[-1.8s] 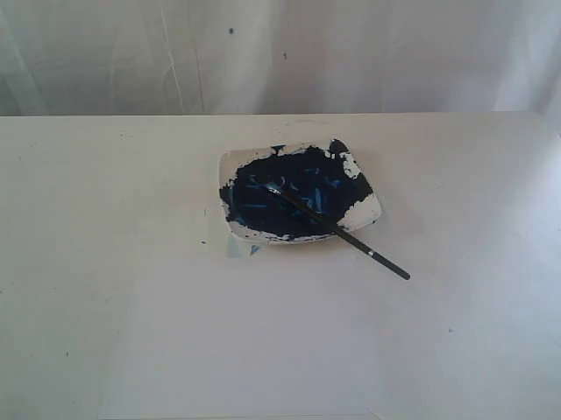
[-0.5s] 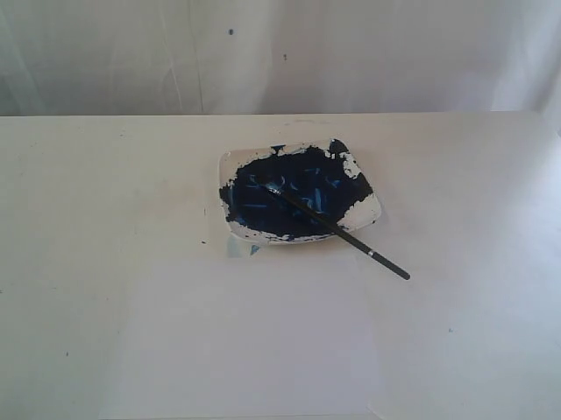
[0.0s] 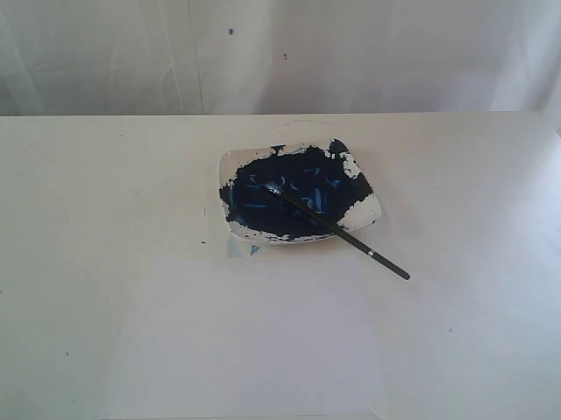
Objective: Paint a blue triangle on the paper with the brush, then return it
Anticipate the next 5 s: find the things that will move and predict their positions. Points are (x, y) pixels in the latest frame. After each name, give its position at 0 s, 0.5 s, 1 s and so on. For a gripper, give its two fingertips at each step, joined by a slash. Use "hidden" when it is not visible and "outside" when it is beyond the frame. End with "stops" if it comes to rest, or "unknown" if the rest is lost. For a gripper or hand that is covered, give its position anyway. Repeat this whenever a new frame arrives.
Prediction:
black paintbrush: (336, 231) (336, 231) (336, 231) (336, 231) (336, 231) (336, 231) (336, 231) (337, 229) (341, 225) (350, 212) (374, 168)
robot's right gripper: outside (506, 206)/(506, 206) (392, 176)/(392, 176) (384, 182)/(384, 182) (375, 197)/(375, 197) (354, 243)/(377, 226) (358, 263)/(379, 244) (366, 261)/(378, 250) (384, 257)/(389, 252) (393, 243)/(398, 237) (429, 182)/(431, 175)

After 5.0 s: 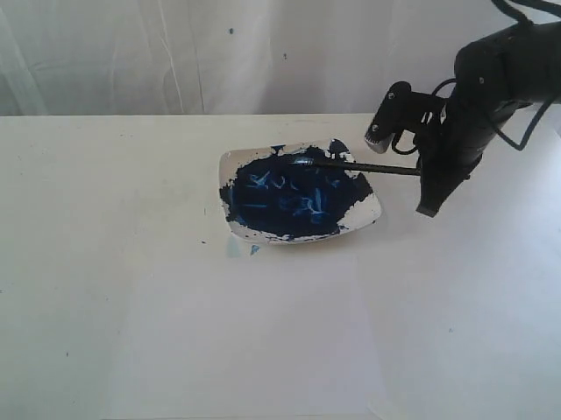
black paintbrush: (374, 168) (370, 175) (366, 182) (361, 189) stops
robot's right gripper: (429, 182)/(431, 175) (430, 191)/(431, 184) (422, 195)/(423, 188) (422, 199)/(431, 172) (408, 133)/(428, 155) (383, 154)/(392, 179) (381, 172)/(390, 196) (392, 177)/(399, 201) (392, 180)/(399, 204) (392, 185)/(398, 208) (393, 188)/(397, 203)

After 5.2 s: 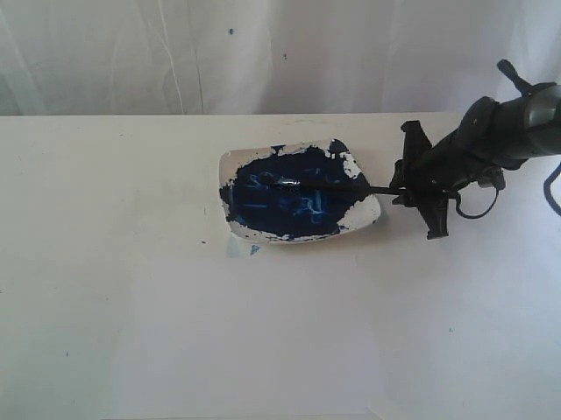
black paintbrush: (360, 188) (362, 142) (351, 108) (318, 92) (285, 77) (285, 77) (285, 76) (297, 60) (294, 77) (276, 119) (279, 121)
robot's right gripper: (394, 186)/(397, 201) (396, 184)/(398, 192) outside/(453, 4) outside (284, 3)/(293, 2) (286, 61)/(294, 59) (287, 22)/(295, 21) outside outside (291, 14)/(300, 15) (297, 19)/(306, 20)

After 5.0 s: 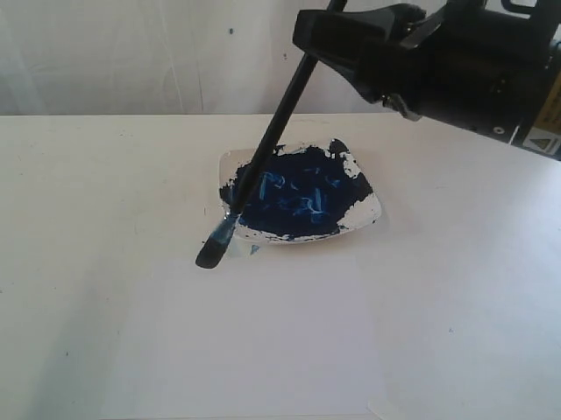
black paintbrush: (279, 121) (288, 98) (291, 99) (299, 118) (300, 134) (292, 144) (288, 148) (288, 149) (282, 151) (254, 162) (217, 170)
robot's left gripper: outside outside outside (133, 251)/(135, 251) (141, 271)/(142, 274) (156, 286)/(157, 290) (161, 286)/(162, 289) (162, 289)/(163, 292) (162, 295)/(163, 298) stops
robot's right gripper: (297, 19)/(306, 20) (307, 3)/(316, 3) (309, 6)/(318, 6) (311, 36)/(321, 35) (296, 89)/(305, 87) (281, 98)/(289, 96) (279, 103)/(287, 100) (279, 103)/(287, 100) (279, 105)/(287, 103) (250, 114)/(258, 111) (196, 135)/(204, 130)

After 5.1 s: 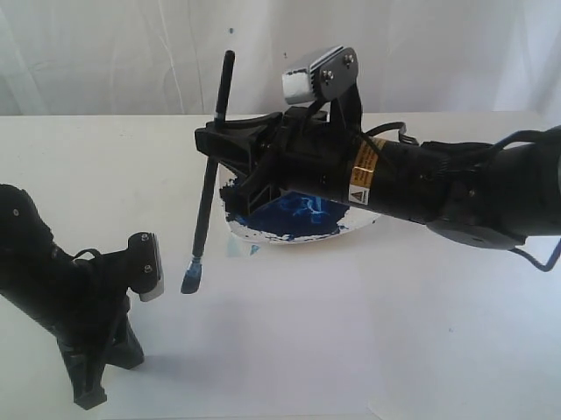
black paintbrush: (209, 171) (227, 182) (237, 183) (264, 175) (296, 165) (298, 153) (267, 152) (224, 175) (228, 162) (230, 155) (222, 175)
robot's right gripper: (197, 137)/(205, 132) (214, 145)/(221, 140) (225, 149)/(233, 145) (254, 145)/(263, 141) (286, 143)/(295, 139) (294, 120)/(304, 116) (244, 126)/(254, 122) (214, 149)/(225, 146) (223, 120)/(235, 118) (221, 118)/(233, 117) (212, 140)/(223, 138)

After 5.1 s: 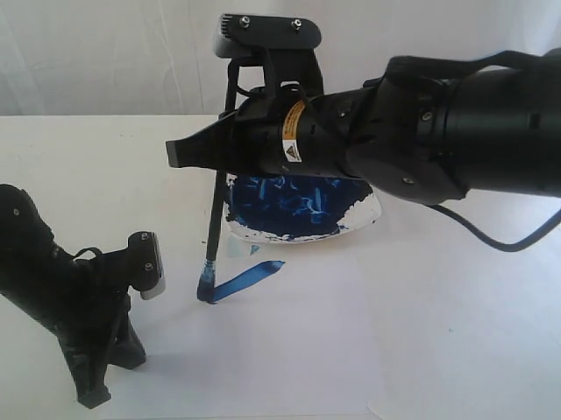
black paintbrush: (220, 178) (234, 185) (249, 186) (271, 188) (290, 186) (309, 184) (318, 170) (303, 155) (293, 145) (296, 148) (298, 153)
robot's right gripper: (211, 141)/(222, 139) (222, 150)/(233, 148) (242, 156)/(253, 154) (262, 159)/(273, 157) (278, 158)/(290, 155) (298, 155)/(309, 152) (302, 148)/(314, 146) (296, 113)/(308, 111) (280, 121)/(291, 119) (285, 120)/(297, 118) (294, 125)/(306, 124)

